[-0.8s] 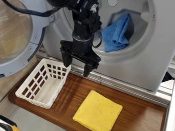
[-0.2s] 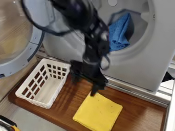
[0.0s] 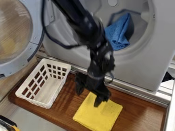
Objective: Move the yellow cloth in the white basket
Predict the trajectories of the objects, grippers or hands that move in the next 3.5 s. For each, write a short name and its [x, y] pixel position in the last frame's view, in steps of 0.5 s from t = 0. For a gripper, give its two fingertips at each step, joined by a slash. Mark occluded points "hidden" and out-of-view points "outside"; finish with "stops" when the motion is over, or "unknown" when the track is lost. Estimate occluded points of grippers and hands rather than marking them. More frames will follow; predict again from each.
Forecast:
yellow cloth: [98, 112] [98, 112] [99, 113] [84, 91] [59, 71] [41, 66] [39, 77] [40, 84]
black robot gripper: [78, 95]/[96, 107] [82, 101]/[97, 111] [89, 105]/[97, 111] [77, 80]/[83, 85] [54, 58]/[60, 62] [36, 54]/[43, 58] [32, 57]/[44, 62] [37, 58]/[54, 66]

